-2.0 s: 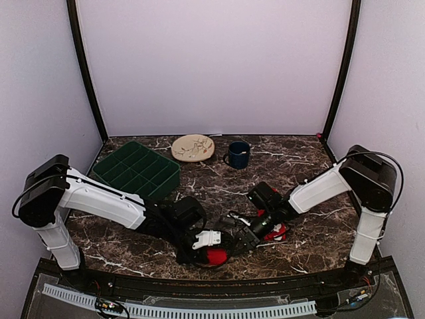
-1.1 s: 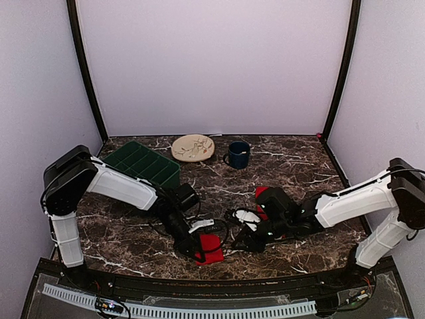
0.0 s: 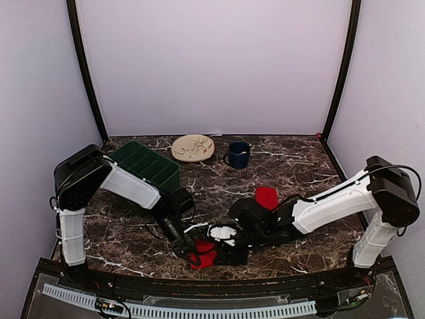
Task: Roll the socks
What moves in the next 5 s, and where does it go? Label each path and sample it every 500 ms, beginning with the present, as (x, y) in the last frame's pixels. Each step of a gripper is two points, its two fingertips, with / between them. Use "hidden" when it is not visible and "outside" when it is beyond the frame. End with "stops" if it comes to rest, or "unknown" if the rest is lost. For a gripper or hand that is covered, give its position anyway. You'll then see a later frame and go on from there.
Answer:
robot's left gripper: (198, 264)/(198, 265) (198, 265)/(198, 265) (198, 265)/(197, 266) (195, 263)/(196, 265) (190, 252)/(192, 255) (188, 240)/(191, 245) (178, 226)/(183, 233) (181, 222)/(187, 232) (191, 243)/(194, 257) (196, 253)/(197, 267) (196, 256)/(197, 267)
robot's right gripper: (214, 263)/(216, 252) (212, 265)/(214, 255) (211, 263)/(212, 260) (210, 262)/(210, 261) (212, 258)/(212, 257) (212, 257)/(212, 256) (213, 258)/(214, 257) (210, 259)/(211, 258) (211, 259)/(211, 259) stops

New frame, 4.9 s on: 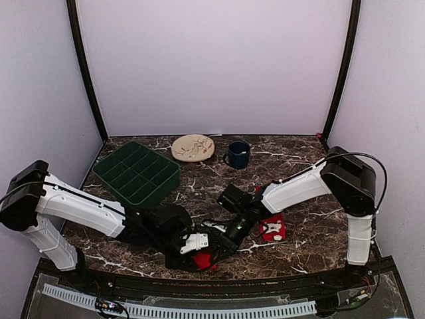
red folded sock: (203, 259) (203, 259) (205, 259) (218, 248) (221, 242) (218, 242) (214, 244) (212, 247) (211, 249) stops
robot's left gripper: (196, 255)/(197, 267) (196, 260)/(196, 268) (197, 262)/(197, 265) (213, 250)/(213, 252) (216, 246)/(215, 249) (213, 248)/(213, 249) (209, 250)/(209, 251) (207, 253)/(207, 253) (206, 255)/(206, 255) stops
robot's right gripper: (212, 262)/(212, 262) (211, 262)/(212, 262) (211, 261)/(214, 259) (221, 250)/(225, 249) (231, 238)/(238, 237) (238, 228)/(245, 225) (233, 243)/(239, 233) (219, 252)/(223, 239) (216, 256)/(220, 243) (216, 259)/(218, 248) (215, 257)/(216, 254)

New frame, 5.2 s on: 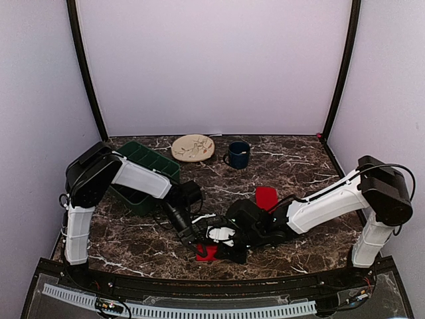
robot's left gripper: (204, 254)/(205, 255) (199, 246)/(201, 249) (194, 236)/(197, 241) (189, 225)/(194, 231) (183, 216)/(190, 224) (194, 230)/(199, 243) (201, 243)/(202, 258) (204, 246)/(204, 261) (206, 245)/(206, 258) (208, 253)/(208, 257) (207, 252)/(207, 256)

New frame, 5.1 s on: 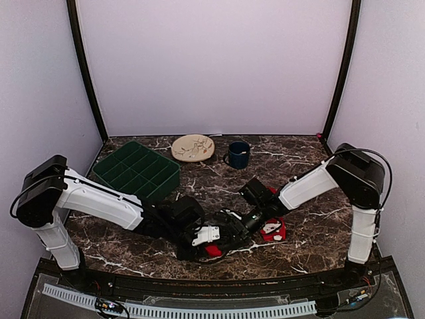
red folded sock: (212, 249) (199, 219) (169, 171) (144, 153) (137, 161) (139, 171) (141, 178) (141, 181) (141, 185) (139, 188) (139, 189)
robot's left gripper: (205, 250)/(206, 254) (193, 222)/(195, 225) (166, 167)/(168, 169) (131, 156)/(133, 158) (129, 167)/(131, 169) (131, 176)/(133, 179) (133, 184)/(135, 186) (132, 189)/(134, 191) (135, 193)/(137, 194) (133, 187)/(141, 191) (125, 167)/(136, 172)
robot's right gripper: (219, 248)/(224, 250) (223, 230)/(228, 232) (221, 219)/(227, 220) (216, 212)/(221, 213) (214, 210)/(219, 211) stops

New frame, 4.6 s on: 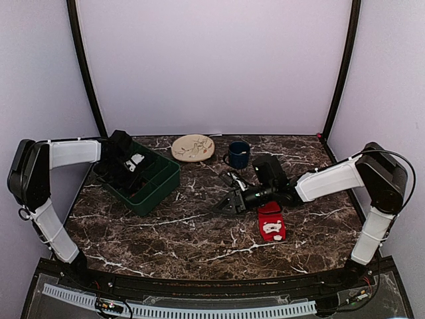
red Santa sock: (270, 214) (270, 214) (270, 214) (270, 214) (270, 214) (261, 215) (237, 218) (218, 219) stops
robot's left gripper: (131, 186)/(140, 190) (136, 158)/(146, 164) (182, 176)/(190, 185) (222, 205)/(227, 215) (242, 217)/(246, 226) (233, 218)/(237, 228) (220, 215)/(225, 226) (208, 213)/(214, 224) (206, 218)/(210, 229) (220, 224)/(224, 234) (223, 228)/(227, 236)
robot's right gripper: (213, 211)/(218, 211) (215, 210)/(220, 210) (243, 198)/(248, 197) (265, 215)/(266, 215) (267, 219)/(267, 219) (254, 224)/(255, 224) (223, 226)/(224, 226) (209, 230)/(209, 230) (210, 215)/(214, 215) (221, 202)/(225, 201) (223, 201)/(227, 201)

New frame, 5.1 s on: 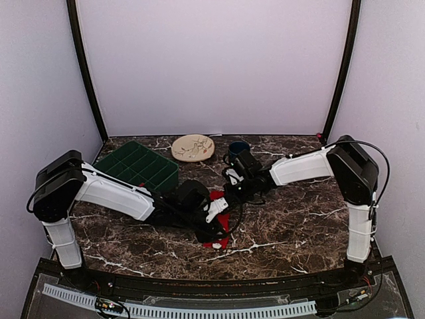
robot's left gripper: (222, 228)/(226, 236) (220, 235)/(224, 241) (221, 227)/(226, 235) (203, 192)/(212, 205) (181, 170)/(202, 186) (182, 183)/(200, 196) (177, 195)/(196, 205) (178, 198)/(194, 207) (178, 201)/(193, 210) stops
robot's right gripper: (223, 201)/(227, 201) (220, 198)/(223, 197) (219, 194)/(224, 194) (223, 160)/(237, 157) (242, 135)/(262, 136) (228, 157)/(249, 149) (232, 220)/(248, 201) (229, 240)/(240, 219) (226, 248)/(234, 228) (220, 244)/(226, 226) (219, 246)/(224, 228)

